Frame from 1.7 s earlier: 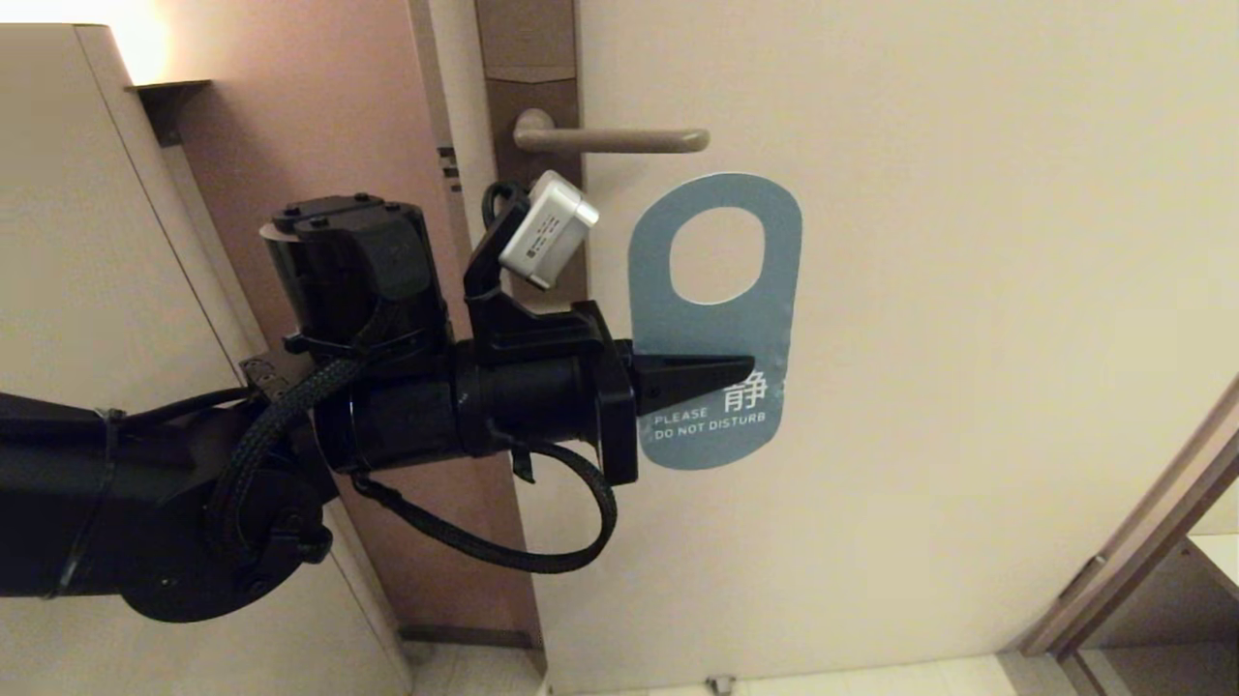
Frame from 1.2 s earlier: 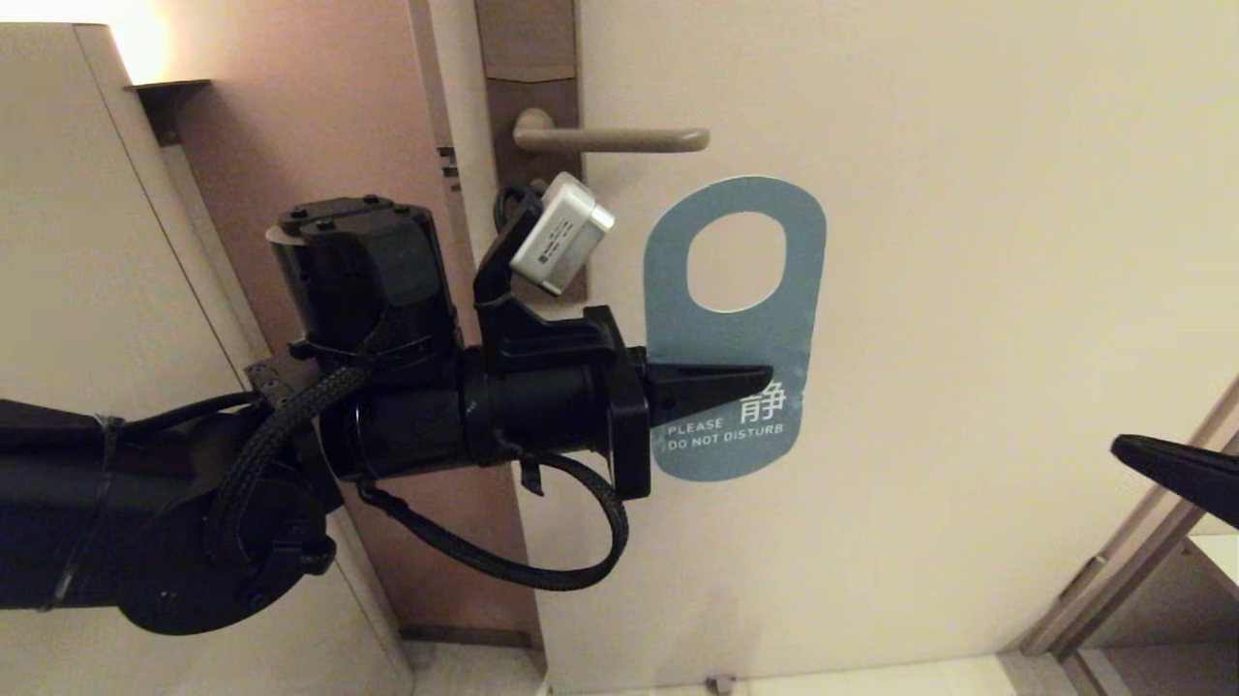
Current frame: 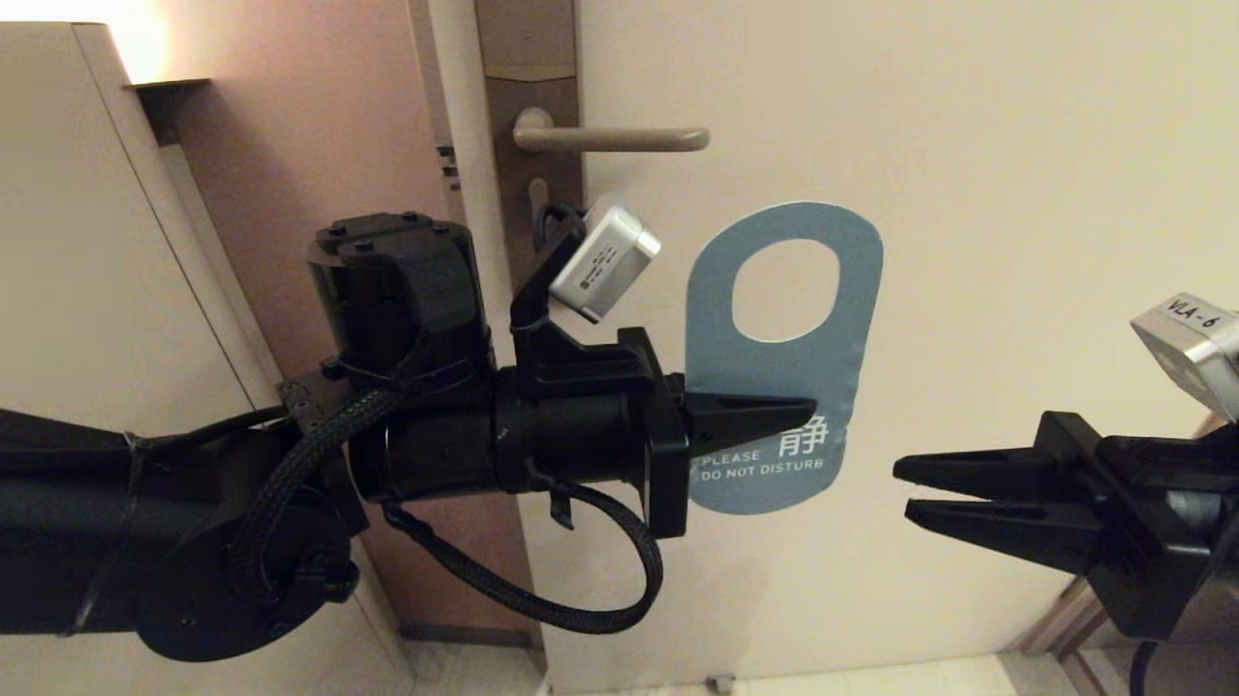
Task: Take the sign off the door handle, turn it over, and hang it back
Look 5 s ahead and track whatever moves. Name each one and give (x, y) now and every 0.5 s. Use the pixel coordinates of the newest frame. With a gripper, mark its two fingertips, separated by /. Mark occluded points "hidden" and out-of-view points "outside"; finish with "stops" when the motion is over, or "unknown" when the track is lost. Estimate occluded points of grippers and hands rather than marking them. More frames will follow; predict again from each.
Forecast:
double-sided door hanger sign: (778, 360) (778, 362) (784, 368) (797, 373) (815, 363) (825, 362) (829, 366) (833, 370) (837, 374) (867, 360) (903, 341)
robot's left gripper: (799, 404)/(802, 407) (800, 406)/(803, 409) (803, 411)/(805, 414) (815, 423)/(818, 427) (831, 400)/(835, 403) (842, 408)/(845, 411) (843, 411)/(846, 414) (843, 414)/(846, 418) (818, 388)/(881, 458) (780, 365)/(869, 453) (718, 363)/(805, 458)
robot's right gripper: (906, 502)/(896, 466) (887, 565)/(857, 467) (831, 569)/(801, 443) (793, 590)/(761, 445) (789, 604)/(755, 451) (780, 573)/(754, 449) (762, 500)/(761, 496) (762, 500)/(761, 496) (766, 497)/(765, 494) (799, 459)/(798, 456) (829, 443)/(829, 441)

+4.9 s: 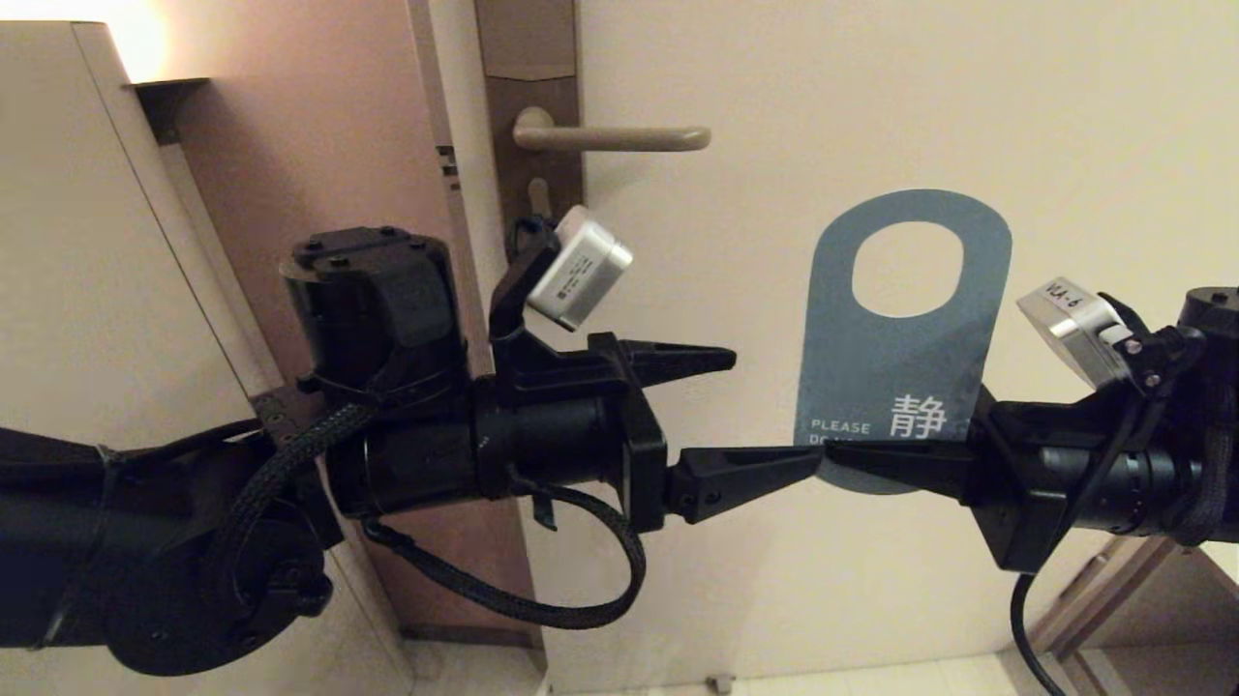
double-sided door hanger sign: (900, 342) (922, 333) (930, 321) (942, 310) (957, 299) (979, 290) (993, 290) (994, 294) (996, 285) (999, 252) (957, 235)
robot's left gripper: (726, 361)/(814, 455) (698, 378)/(743, 431) (590, 369)/(592, 370) (360, 449)/(362, 450) (225, 579)/(227, 580) (168, 693)/(170, 694) outside outside outside stops
robot's right gripper: (827, 445)/(826, 442) (841, 436)/(841, 433) (849, 418)/(849, 416) (861, 401)/(862, 399) (870, 393)/(871, 390) (892, 381)/(892, 379) (906, 381)/(907, 379) (905, 383)/(906, 381) (907, 384)/(908, 382) (909, 346)/(910, 344) (889, 276)/(891, 275)

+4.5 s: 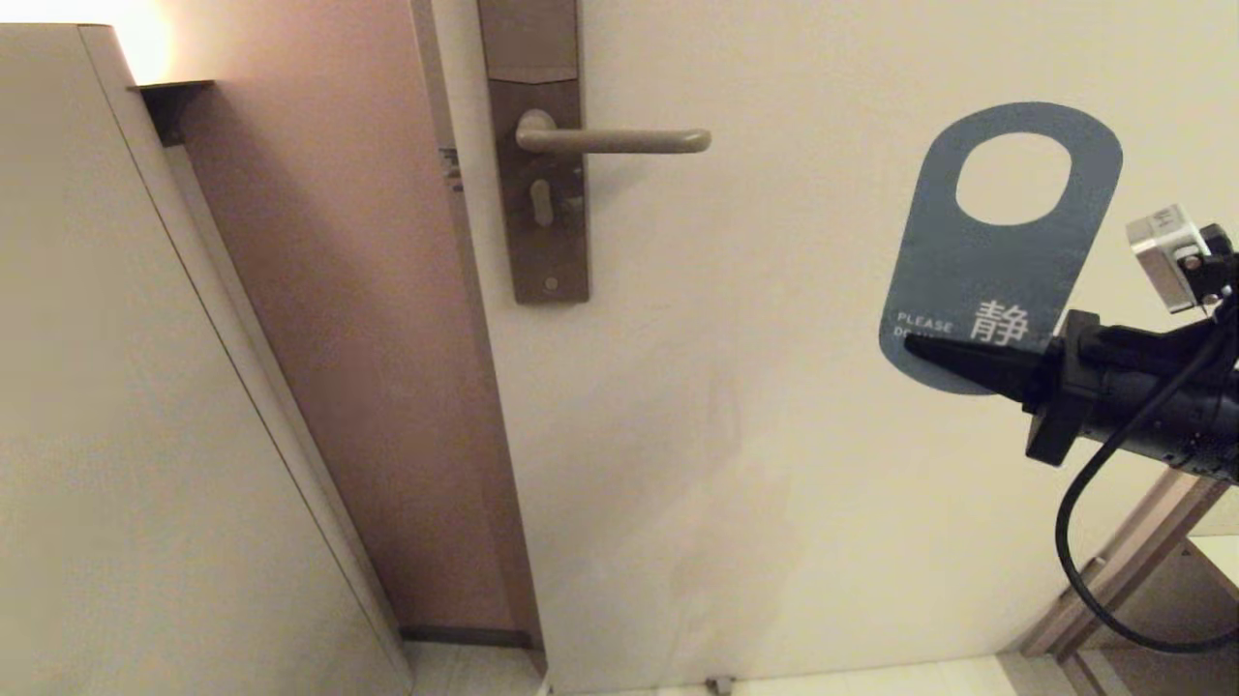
double-sided door hanger sign: (999, 249) (954, 234) (910, 218) (868, 204) (827, 189) (784, 193) (749, 185) (713, 180) (662, 186) (617, 204) (624, 212)
robot's right gripper: (910, 337)/(911, 336) (887, 276)/(889, 275) (864, 294)/(866, 293) (846, 293)/(848, 292) (795, 272)/(798, 272) (751, 274)/(754, 273) (734, 269)/(737, 269) (689, 259)/(692, 259) (658, 265)/(661, 264) (640, 280)/(644, 279) (644, 286)/(648, 285)

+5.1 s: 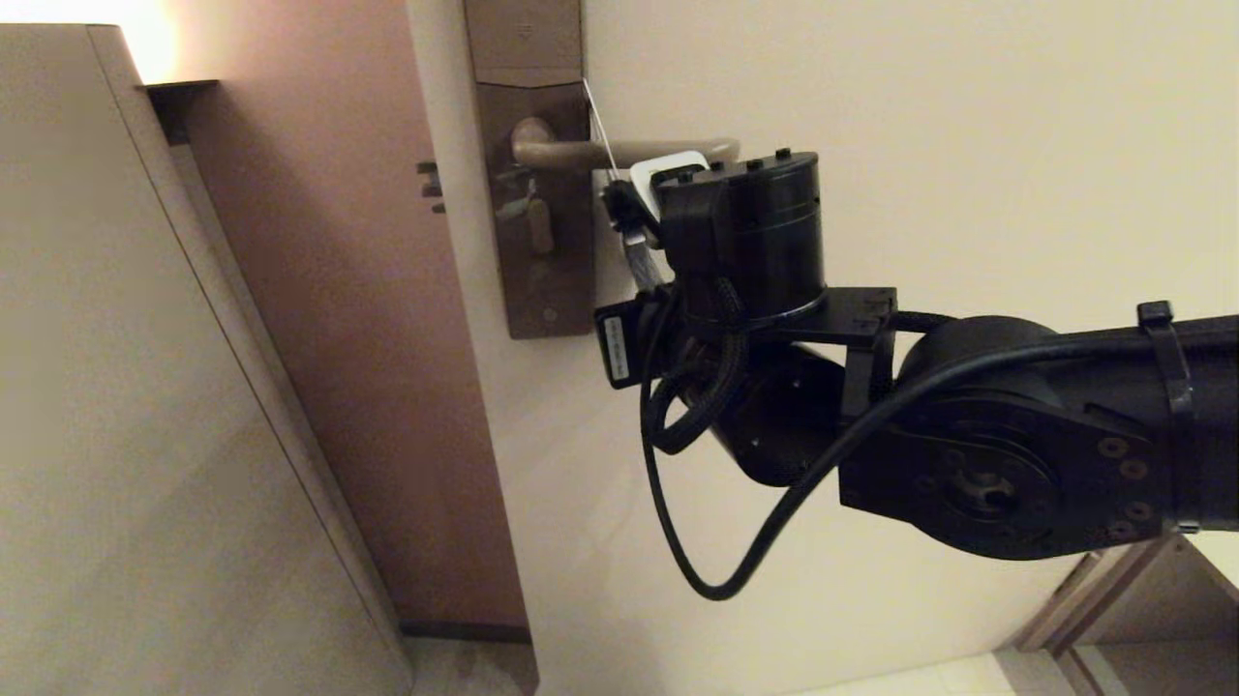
double-sided door hanger sign: (625, 213) (643, 232) (639, 234) (659, 235) (680, 236) (678, 239) (676, 240) (675, 239) (674, 239) (674, 238) (629, 238)
robot's right gripper: (646, 290)/(649, 289) (660, 310)/(670, 308) (640, 326)/(717, 305) (675, 342)/(780, 312) (711, 352)/(829, 316) (721, 365)/(843, 326) (755, 355)/(819, 334) (759, 317)/(761, 317) (710, 270)/(712, 269) (680, 275)/(682, 275) (650, 251)/(652, 250)

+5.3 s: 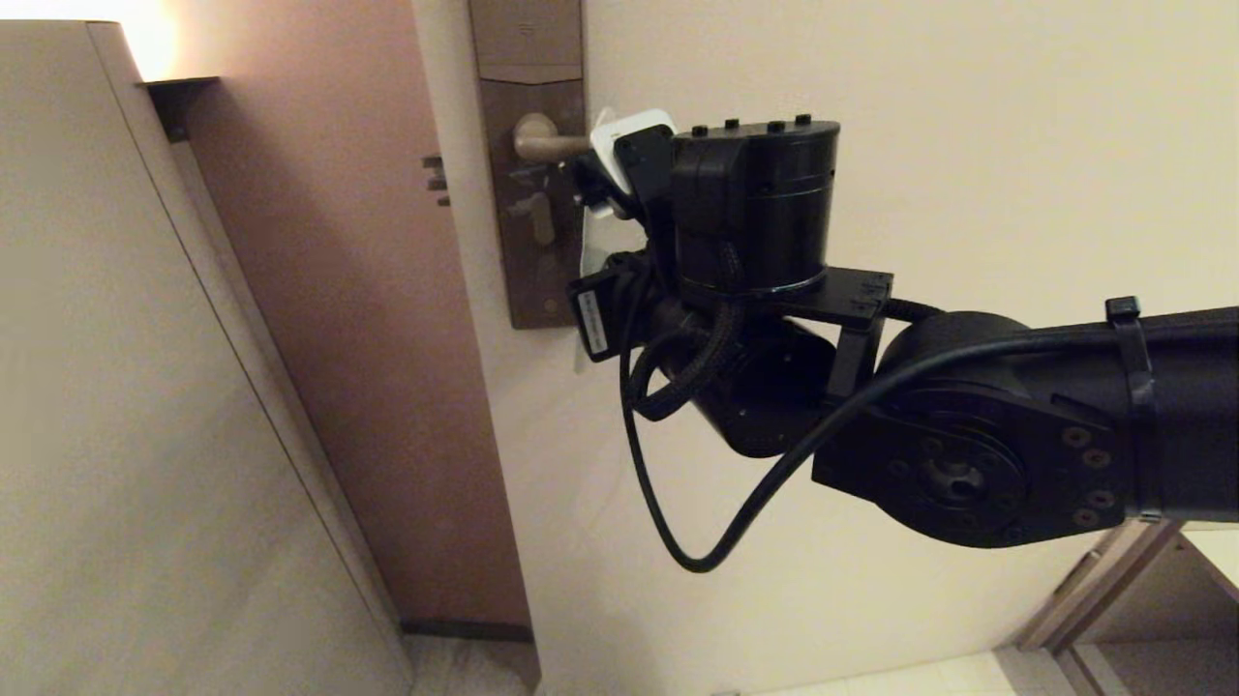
double-sided door hanger sign: (596, 238) (544, 238) (540, 237) (546, 233) (538, 237) (525, 232) (534, 228) stops
robot's right gripper: (611, 252)/(613, 251) (560, 254)/(562, 253) (555, 248)/(558, 247) (559, 244)/(561, 243) (567, 271)/(569, 270) (521, 256)/(523, 255) (495, 270)/(497, 269) (531, 287)/(534, 286) (778, 250)/(781, 249) (1051, 305)/(1054, 304) (1156, 477)/(1159, 476)

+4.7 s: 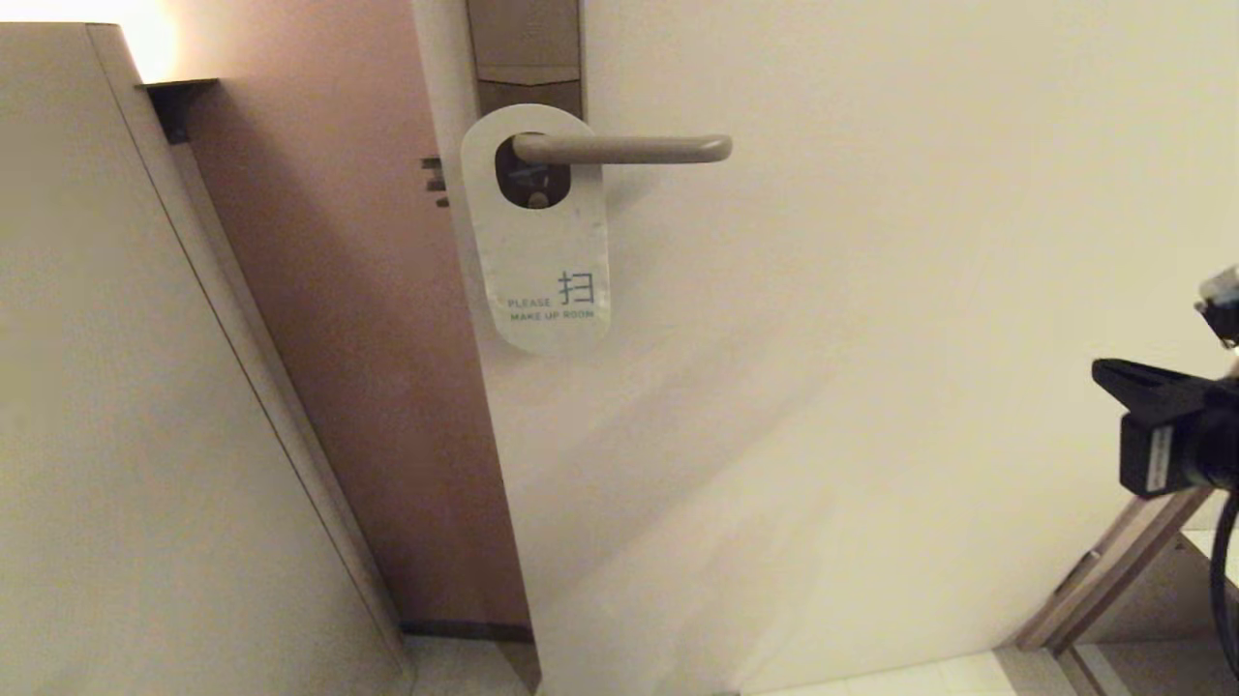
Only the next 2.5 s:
robot's right gripper: (1093, 357)/(1095, 356) (1169, 537)/(1171, 536) (1211, 682)/(1213, 681) outside outside outside

